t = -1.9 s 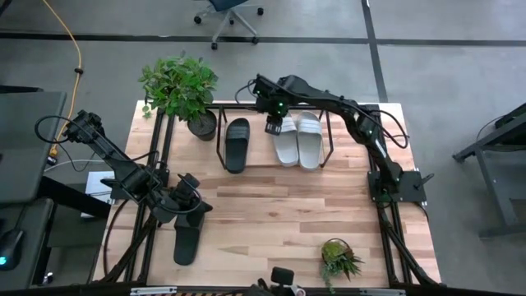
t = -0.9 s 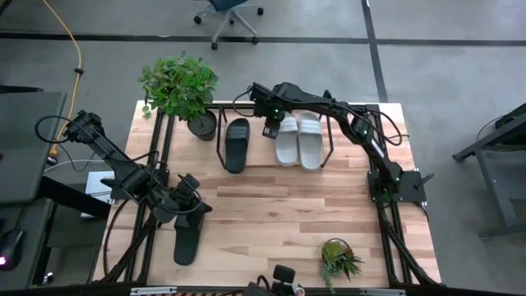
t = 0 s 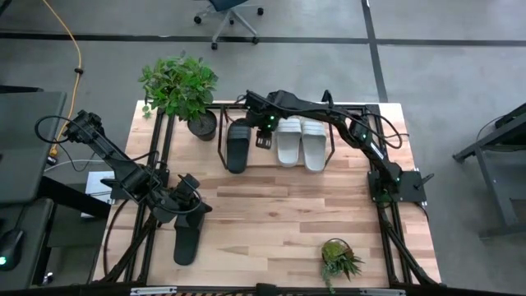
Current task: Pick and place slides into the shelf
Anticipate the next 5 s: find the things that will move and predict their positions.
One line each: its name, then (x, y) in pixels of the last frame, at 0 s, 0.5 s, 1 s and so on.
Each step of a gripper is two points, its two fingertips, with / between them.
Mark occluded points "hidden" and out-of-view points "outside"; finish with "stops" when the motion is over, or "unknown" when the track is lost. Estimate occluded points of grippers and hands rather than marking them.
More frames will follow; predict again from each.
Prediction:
robot's left gripper: (212, 209)/(212, 210) (212, 209)/(212, 209) (212, 209)/(212, 209) (206, 220)/(206, 220) (187, 219)/(187, 220) (178, 225)/(178, 234) (183, 222)/(183, 228) (184, 225)/(185, 232) (193, 225)/(194, 232) (192, 226)/(193, 233) (187, 232)/(188, 239)
robot's right gripper: (260, 137)/(261, 132) (247, 138)/(248, 133) (248, 137)/(249, 133) (249, 138)/(250, 133) (252, 165)/(252, 159) (259, 171)/(260, 165) (264, 178)/(267, 172) (276, 185)/(279, 178) (281, 188)/(284, 181) stops

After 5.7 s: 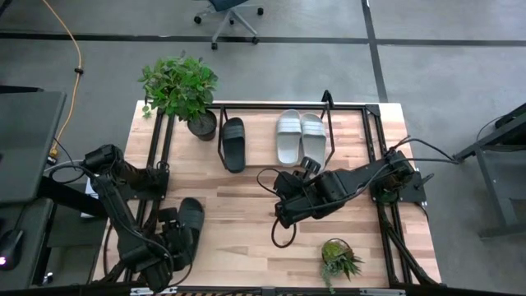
black slide sandal: (189, 231) (189, 231) (189, 231) (189, 231) (189, 231) (189, 231) (190, 232) (193, 233) (214, 216) (244, 192) (257, 162)
robot's left gripper: (186, 229)/(187, 236) (188, 230)/(189, 237) (189, 227)/(189, 235) (189, 225)/(189, 233) (189, 222)/(189, 230) (188, 220)/(188, 226) (186, 224)/(186, 225) (189, 221)/(189, 221) (212, 205)/(212, 205) (244, 177)/(244, 177) (255, 146)/(255, 146)
robot's right gripper: (282, 187)/(286, 181) (282, 186)/(286, 179) (281, 186)/(285, 180) (281, 187)/(284, 180) (280, 188)/(284, 181) (278, 188)/(282, 181) (274, 187)/(278, 180) (266, 184)/(270, 177) (265, 174)/(269, 168) (288, 152)/(294, 146) (292, 145)/(297, 139)

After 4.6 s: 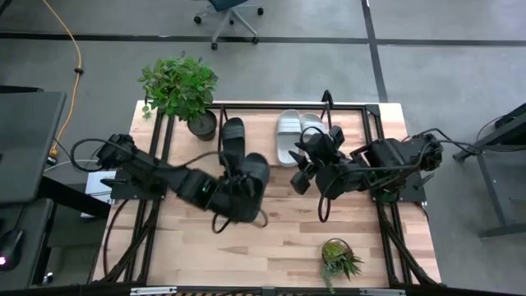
black slide sandal: (251, 187) (258, 156) (262, 146) (262, 140) stops
robot's left gripper: (250, 172)/(250, 173) (257, 142)/(257, 142) (263, 132)/(263, 132) (261, 127)/(261, 127) (262, 126)/(262, 127) (261, 125)/(261, 127) (262, 129)/(262, 133) (268, 126)/(269, 130) (278, 126)/(279, 130) (248, 132)/(250, 137) (237, 138)/(239, 142)
robot's right gripper: (289, 152)/(295, 145) (293, 141)/(299, 135) (297, 127)/(303, 122) (298, 128)/(304, 123) (298, 128)/(304, 123) (298, 128)/(304, 123) (299, 128)/(305, 123) (315, 125)/(320, 119) (338, 120)/(343, 114) (300, 123)/(303, 115) (297, 112)/(300, 105)

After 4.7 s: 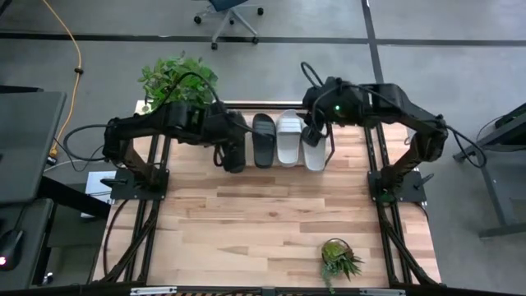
robot's right gripper: (297, 115)/(300, 108) (297, 113)/(301, 107) (316, 122)/(319, 115) (342, 125)/(346, 118) stops

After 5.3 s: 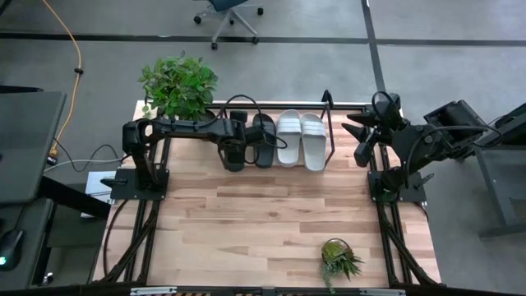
robot's left gripper: (241, 134)/(241, 135) (244, 133)/(244, 133) (244, 132)/(244, 132) (243, 131)/(243, 131) (244, 132)/(244, 133) (243, 129)/(242, 134) (242, 123)/(242, 130) (253, 129)/(254, 137) (264, 125)/(267, 132) (243, 108)/(243, 108) (216, 128)/(216, 128)
robot's right gripper: (342, 125)/(347, 118) (342, 125)/(347, 118) (342, 125)/(347, 118) (342, 125)/(347, 118) (342, 125)/(347, 118) (342, 125)/(347, 118) (342, 125)/(347, 118) (341, 128)/(345, 121) (345, 133)/(349, 125) (373, 132)/(374, 124) (378, 139)/(378, 139)

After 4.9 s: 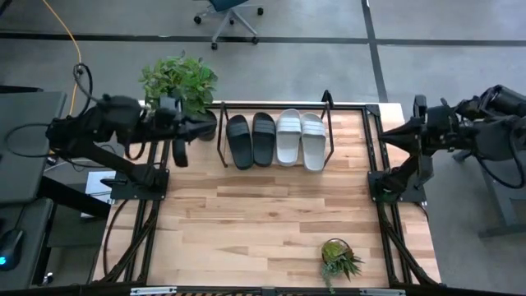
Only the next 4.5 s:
robot's left gripper: (218, 122)/(218, 122) (208, 143)/(208, 143) (208, 151)/(208, 151) (207, 150)/(207, 150) (208, 150)/(208, 150) (208, 151)/(208, 151) stops
robot's right gripper: (378, 139)/(378, 138) (372, 149)/(372, 149) (370, 162)/(370, 162) (364, 173)/(364, 173) (370, 143)/(370, 143) (354, 147)/(354, 147) (345, 146)/(345, 146) (340, 146)/(340, 146) (343, 148)/(343, 148) (343, 149)/(343, 149)

